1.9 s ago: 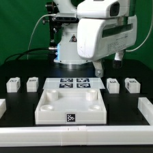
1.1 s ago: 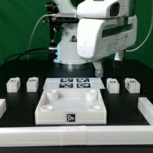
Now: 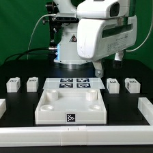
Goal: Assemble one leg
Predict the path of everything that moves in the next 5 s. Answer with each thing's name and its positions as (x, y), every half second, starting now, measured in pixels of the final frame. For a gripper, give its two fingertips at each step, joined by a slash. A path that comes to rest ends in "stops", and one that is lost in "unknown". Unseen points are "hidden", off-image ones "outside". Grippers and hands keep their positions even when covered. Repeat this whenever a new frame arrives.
white square tabletop: (71, 106) (71, 106) (71, 106) (71, 106) (71, 106) (71, 106) (71, 106) (71, 106) (72, 107) (77, 108) (92, 111)
gripper: (102, 76)/(116, 68) (98, 77)/(111, 70) (76, 83)/(84, 74) (77, 83)/(85, 74) (76, 86)/(77, 76) (73, 95)/(72, 84) (74, 100)/(73, 88) (73, 96)/(73, 92) (73, 94)/(73, 93) (74, 95)/(74, 93) (88, 99)/(88, 97)

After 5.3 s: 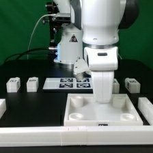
white square tabletop: (102, 112) (112, 114) stops
gripper: (99, 100)/(99, 99) (108, 102)/(108, 101) (108, 102)/(107, 101) (107, 104)/(105, 93) (102, 93)/(103, 83) (101, 87)/(105, 78) (97, 86)/(110, 79) (104, 84)/(123, 79) (112, 82)/(134, 80) (115, 82)/(138, 80) (129, 81)/(151, 79)

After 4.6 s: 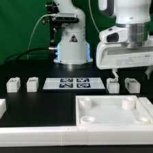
white table leg with tags: (132, 85) (132, 85) (132, 85) (132, 85) (132, 85) (132, 85) (132, 85) (132, 85) (133, 85) (133, 81) (134, 76)
gripper: (119, 82)/(142, 80) (128, 81)/(150, 79) (121, 81)/(143, 79) (126, 83)/(148, 81) (127, 83)/(148, 82) (129, 84)/(149, 82) (126, 85)/(146, 84) (125, 87)/(146, 85) (129, 88)/(141, 87) (131, 86)/(140, 85) (129, 70)/(138, 69)

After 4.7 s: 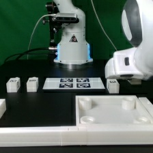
white table leg with tags: (134, 78) (134, 75) (134, 72) (133, 73) (130, 75) (131, 70) (131, 71) (130, 75) (131, 79) (135, 82) (139, 85)
gripper: (131, 81)/(140, 80) (127, 65)/(137, 65) (129, 67)/(139, 66) (128, 71)/(138, 69) (127, 72)/(138, 71) (126, 64)/(137, 62) (129, 63)/(141, 61) (123, 69)/(136, 67) (125, 71)/(138, 69) (133, 75)/(146, 73) (133, 74)/(145, 72)

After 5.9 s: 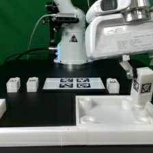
white table leg with tags: (142, 88) (143, 93) (144, 99) (145, 103) (144, 105) (144, 106) (143, 105) stops
gripper: (136, 77)/(149, 75) (137, 83)/(150, 81) (137, 88)/(151, 85) (139, 92)/(152, 89) (137, 96)/(151, 93) (137, 96)/(150, 93) (128, 93)/outside (129, 87)/outside (129, 88)/outside (131, 88)/outside (127, 91)/outside

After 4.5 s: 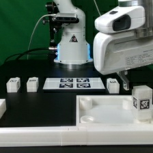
white square tabletop: (113, 114) (113, 114) (113, 114) (113, 114) (113, 114) (112, 113) (111, 113) (113, 111) (114, 111) stops
gripper: (131, 88)/outside (127, 91)/outside (121, 95)/(151, 89) (125, 98)/outside (131, 97)/(145, 94) (132, 97)/(146, 95) (136, 95)/(150, 96) (143, 93)/(152, 97) (143, 90)/outside (141, 90)/outside (130, 94)/outside

